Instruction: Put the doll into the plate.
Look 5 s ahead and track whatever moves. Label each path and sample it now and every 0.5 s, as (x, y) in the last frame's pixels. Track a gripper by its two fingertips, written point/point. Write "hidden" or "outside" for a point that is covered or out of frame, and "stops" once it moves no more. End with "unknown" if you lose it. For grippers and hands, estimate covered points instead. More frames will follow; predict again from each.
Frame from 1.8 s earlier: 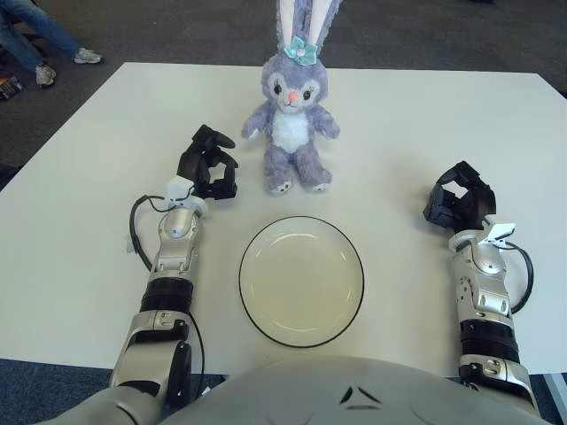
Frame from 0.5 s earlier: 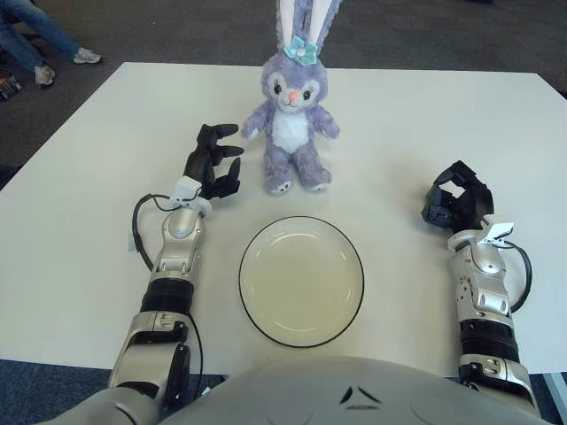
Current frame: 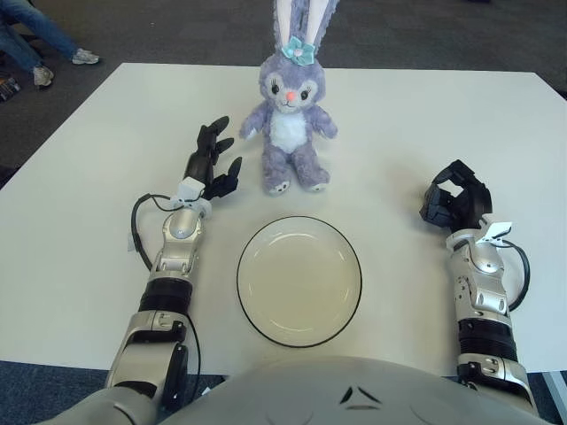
left gripper: (240, 158)/(228, 117) (243, 156)/(222, 107) (243, 158)/(210, 102) (246, 155)/(214, 98) (250, 152)/(218, 95) (252, 146)/(220, 89) (253, 135)/(218, 79) (257, 130)/(223, 74) (262, 127)/(230, 70) (267, 124)/(237, 66) (278, 122)/(252, 62)

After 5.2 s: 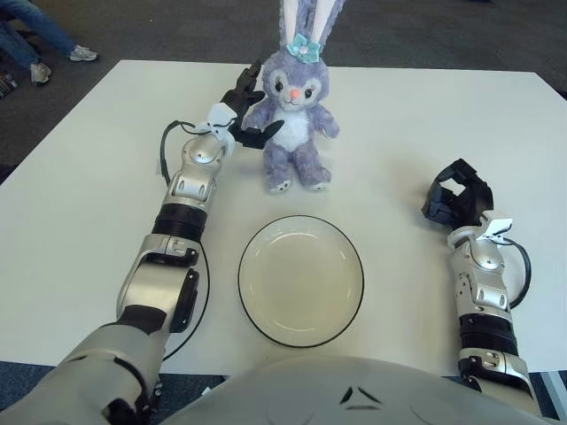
purple plush rabbit: (292, 107) (300, 105) (322, 103) (347, 113) (341, 100) (339, 98) (341, 103) stops
left gripper: (283, 121)/(260, 60) (296, 123)/(272, 58) (305, 116)/(275, 50) (312, 110)/(276, 42) (320, 111)/(283, 42) (323, 110)/(286, 41) (324, 104)/(290, 39) (320, 92)/(285, 36) (319, 88)/(283, 34) (329, 105)/(309, 42) (329, 111)/(317, 46)

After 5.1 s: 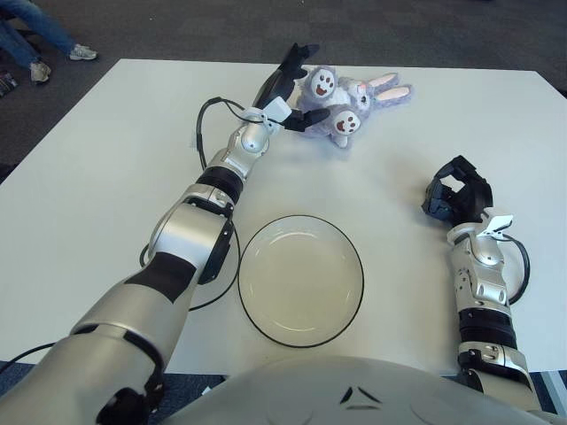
purple plush rabbit: (341, 103) (341, 103) (342, 103) (344, 103) (345, 104) (345, 104) (346, 104) (346, 105) (346, 108) (338, 111) (329, 115)
left gripper: (330, 112)/(319, 47) (333, 111)/(325, 48) (330, 118)/(326, 55) (324, 131)/(326, 68) (318, 137)/(328, 71) (319, 139)/(330, 70) (329, 136)/(329, 72) (333, 130)/(323, 81) (325, 121)/(319, 88) (309, 121)/(306, 92) (291, 123)/(292, 96)
right gripper: (435, 182)/(435, 176) (434, 181)/(434, 176) (431, 181)/(432, 176) (428, 182)/(429, 177) (424, 183)/(425, 178) (421, 184)/(421, 178) (418, 185)/(418, 180) stops

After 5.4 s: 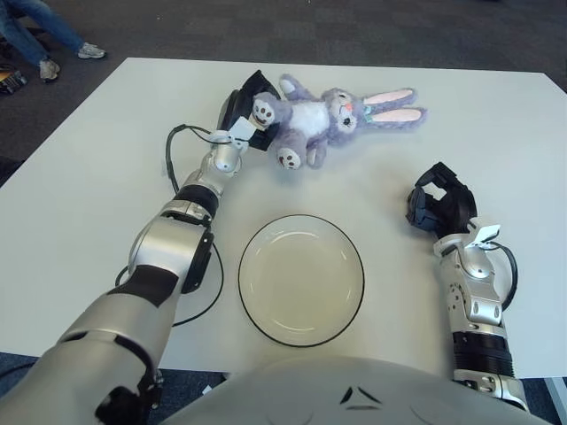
purple plush rabbit: (321, 118) (312, 122) (301, 131) (296, 136) (293, 139) (293, 139) (292, 139) (289, 138) (291, 138) (292, 139) (296, 140)
left gripper: (277, 125)/(280, 98) (267, 127)/(268, 98) (253, 138)/(252, 106) (246, 141)/(245, 108) (245, 144)/(243, 110) (248, 146)/(246, 111) (244, 142)/(253, 109) (237, 133)/(253, 99) (236, 132)/(245, 100) (241, 134)/(239, 103) (249, 137)/(243, 105)
right gripper: (417, 188)/(416, 183) (415, 187)/(415, 182) (415, 187)/(415, 182) (415, 187)/(415, 182) (415, 187)/(415, 182) (415, 187)/(415, 182) (415, 187)/(415, 182) (416, 186)/(416, 182) (414, 170)/(418, 165) (403, 156)/(409, 148) (397, 150)/(404, 141)

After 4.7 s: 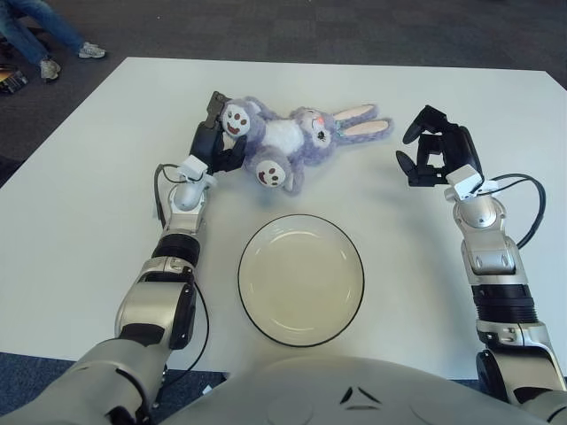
purple plush rabbit: (292, 139) (298, 140) (303, 143) (307, 145) (316, 151) (320, 158) (324, 166) (327, 168) (332, 170) stops
left gripper: (244, 135)/(237, 104) (252, 138)/(247, 105) (257, 146)/(260, 112) (260, 152)/(272, 121) (268, 165)/(283, 134) (270, 173)/(287, 143) (271, 177)/(291, 148) (274, 179)/(295, 151) (278, 181)/(299, 152) stops
right gripper: (397, 151)/(404, 143) (397, 150)/(404, 141) (398, 148)/(405, 139) (398, 148)/(405, 139) (398, 148)/(405, 140) (396, 143)/(403, 135) (385, 141)/(393, 129) (375, 152)/(375, 124) (367, 168)/(353, 118) (370, 177)/(344, 115) (366, 176)/(336, 108)

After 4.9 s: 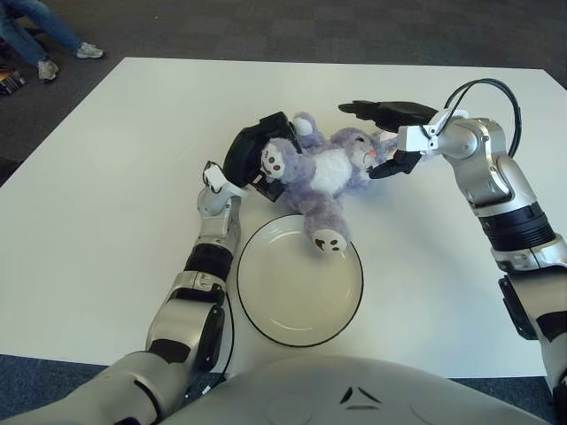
purple plush rabbit: (334, 171) (334, 171) (335, 171) (338, 172) (339, 173) (341, 174) (343, 175) (345, 175) (349, 175) (354, 171) (356, 169)
left gripper: (281, 181)/(301, 153) (280, 181)/(300, 153) (281, 181)/(301, 153) (282, 175)/(299, 146) (282, 172)/(294, 136) (281, 171)/(291, 130) (279, 168)/(290, 130) (278, 166)/(289, 129) (275, 162)/(288, 130) (271, 160)/(286, 133) (268, 158)/(285, 134)
right gripper: (369, 175)/(338, 107) (357, 179)/(324, 112) (345, 180)/(316, 118) (343, 191)/(316, 136) (349, 196)/(315, 145) (353, 198)/(319, 151) (352, 196)/(321, 151) (352, 195)/(322, 150) (352, 192)/(326, 148) (355, 188)/(331, 146) (358, 185)/(334, 143)

